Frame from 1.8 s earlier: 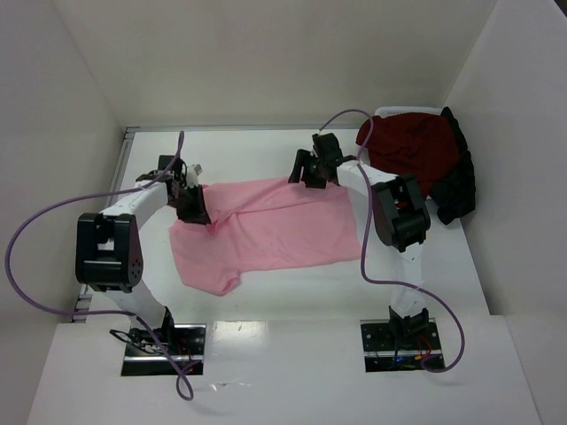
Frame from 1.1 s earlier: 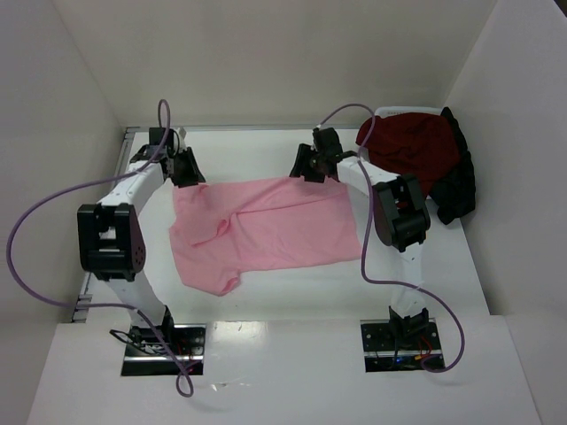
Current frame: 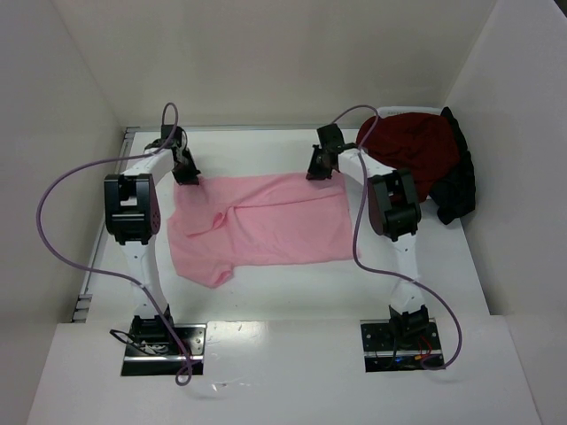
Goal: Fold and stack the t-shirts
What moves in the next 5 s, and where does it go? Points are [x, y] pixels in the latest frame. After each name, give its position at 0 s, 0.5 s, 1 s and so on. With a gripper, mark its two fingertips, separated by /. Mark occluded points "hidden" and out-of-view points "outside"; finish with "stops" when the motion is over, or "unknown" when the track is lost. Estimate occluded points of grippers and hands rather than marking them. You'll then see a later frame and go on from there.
pink t-shirt: [256, 224] [253, 206] [251, 202] [251, 202] [251, 202] [251, 202] [251, 202] [251, 202] [251, 202] [251, 203] [251, 198]
robot's left gripper: [197, 183]/[197, 183] [192, 167]/[192, 167] [178, 156]/[200, 147] [172, 187]/[196, 175] [173, 233]/[190, 212] [177, 253]/[186, 233] [180, 264]/[187, 250] [186, 249]/[186, 249] [186, 250]/[186, 250] [185, 248]/[185, 248] [180, 227]/[180, 227]
robot's right gripper: [307, 178]/[309, 178] [302, 162]/[303, 163] [302, 152]/[319, 158] [321, 166]/[341, 173] [333, 199]/[351, 211] [333, 200]/[349, 213] [334, 206]/[349, 219] [335, 217]/[350, 230] [337, 228]/[350, 239] [344, 236]/[347, 238] [347, 224]/[347, 224]

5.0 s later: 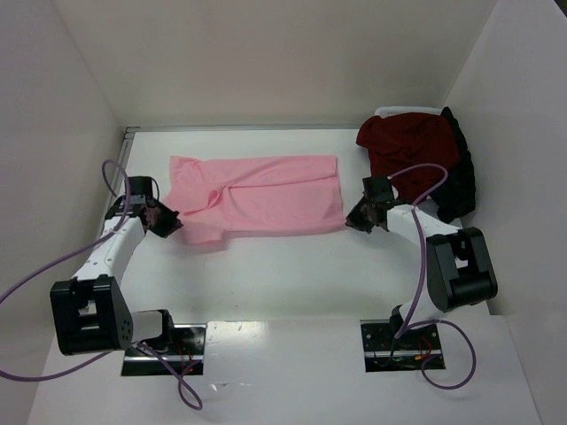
pink t-shirt: [251, 197] [251, 183] [249, 183] stops
robot's left gripper: [180, 225]/[180, 225] [173, 183]/[173, 183] [181, 175]/[181, 175] [181, 165]/[181, 165] [176, 168]/[191, 153] [174, 179]/[190, 164] [191, 191]/[200, 178] [198, 168]/[199, 164] [195, 162]/[204, 142] [197, 154]/[209, 130] [219, 184]/[228, 160]
robot's right gripper: [348, 223]/[348, 223] [343, 187]/[343, 187] [332, 168]/[332, 168] [331, 175]/[331, 175] [323, 156]/[335, 165] [280, 124]/[293, 131] [247, 157]/[260, 162] [264, 166]/[278, 171] [281, 165]/[297, 171] [307, 139]/[329, 139] [307, 151]/[327, 139]

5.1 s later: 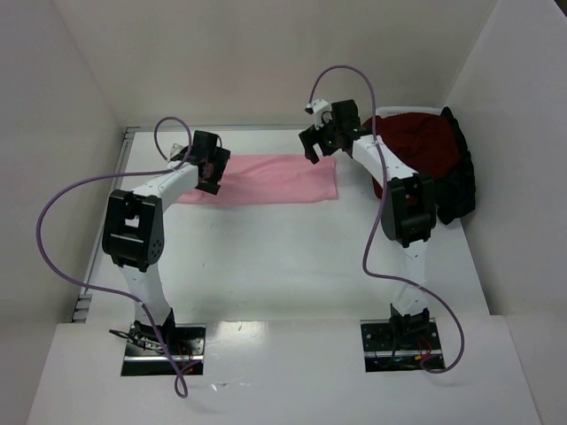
pink t-shirt: [249, 179] [249, 179] [246, 179] [233, 189] [230, 203] [236, 215] [251, 215] [254, 223] stops
robot's left gripper: [219, 184]/[227, 159] [202, 173]/[209, 147] [188, 179]/[196, 153] [180, 188]/[189, 162] [179, 191]/[191, 168] [191, 191]/[208, 173] [248, 178]/[271, 170] [248, 164]/[271, 159] [213, 150]/[240, 143] [214, 236]/[239, 228] [216, 257]/[240, 248]
robot's right gripper: [306, 156]/[325, 142] [299, 181]/[314, 164] [291, 185]/[304, 166] [261, 204]/[271, 181] [255, 224]/[265, 201] [252, 254]/[263, 231] [250, 264]/[261, 242] [253, 274]/[267, 253] [279, 147]/[302, 142] [276, 174]/[293, 175] [258, 149]/[275, 148]

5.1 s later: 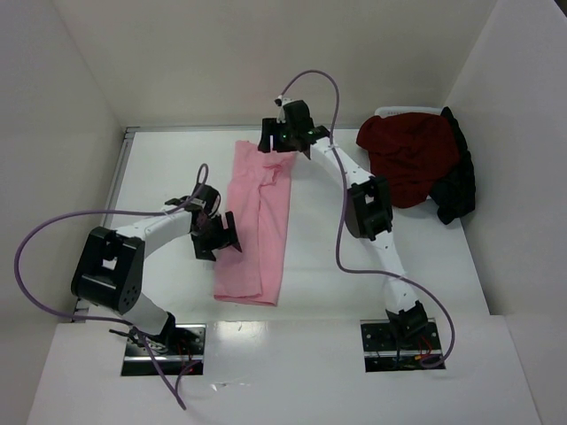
robot's left gripper: [217, 259]/[241, 250] [226, 266]/[249, 259] [227, 267]/[250, 260] [229, 270]/[252, 263] stops
robot's right gripper: [258, 150]/[275, 149] [259, 167]/[272, 164] [265, 166]/[275, 163] [266, 166]/[267, 165] [275, 158]/[278, 158] [273, 153]/[288, 152] [241, 167]/[255, 161] [258, 163]/[269, 158] [265, 161]/[267, 159] [258, 164]/[270, 160] [256, 162]/[267, 158]

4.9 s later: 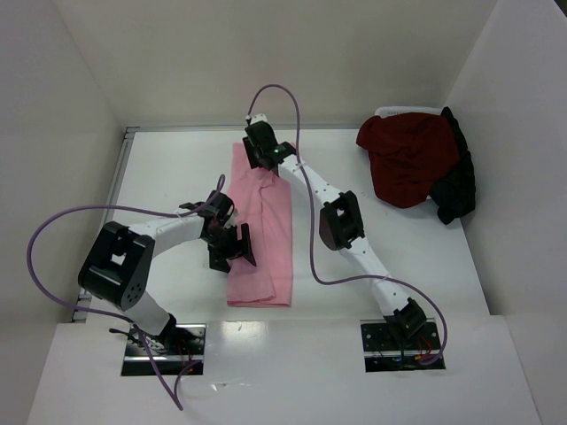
robot's left gripper: [233, 272]/[255, 265] [233, 272]/[256, 265] [233, 272]/[256, 265] [234, 273]/[256, 266] [224, 263]/[250, 256] [219, 274]/[245, 264] [219, 287]/[242, 274] [219, 290]/[239, 278] [220, 293]/[238, 282] [225, 294]/[237, 289] [231, 292]/[231, 292]
robot's right gripper: [255, 161]/[267, 157] [260, 165]/[267, 163] [269, 161]/[269, 161] [289, 151]/[304, 148] [276, 141]/[301, 140] [289, 222]/[312, 225] [288, 278]/[308, 282] [276, 300]/[295, 303] [279, 294]/[294, 297] [280, 295]/[289, 297] [283, 297]/[284, 297]

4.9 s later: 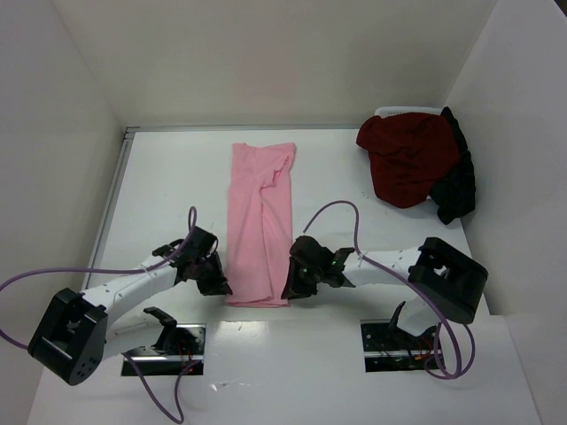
pink t-shirt: [260, 225] [260, 221] [264, 198] [262, 191] stops
robot's left gripper: [231, 292]/[231, 292] [235, 273]/[235, 273] [244, 234]/[244, 234] [242, 195]/[242, 195] [223, 185]/[244, 175] [238, 187]/[242, 185] [244, 199]/[245, 199] [231, 186]/[242, 181] [218, 197]/[239, 186] [223, 234]/[242, 222] [228, 233]/[241, 225]
robot's right gripper: [282, 296]/[284, 297] [283, 286]/[283, 286] [287, 225]/[287, 225] [278, 193]/[278, 193] [279, 179]/[289, 184] [288, 177]/[291, 178] [284, 198]/[286, 199] [285, 196]/[287, 197] [287, 197]/[301, 203] [288, 228]/[303, 232] [289, 230]/[298, 232]

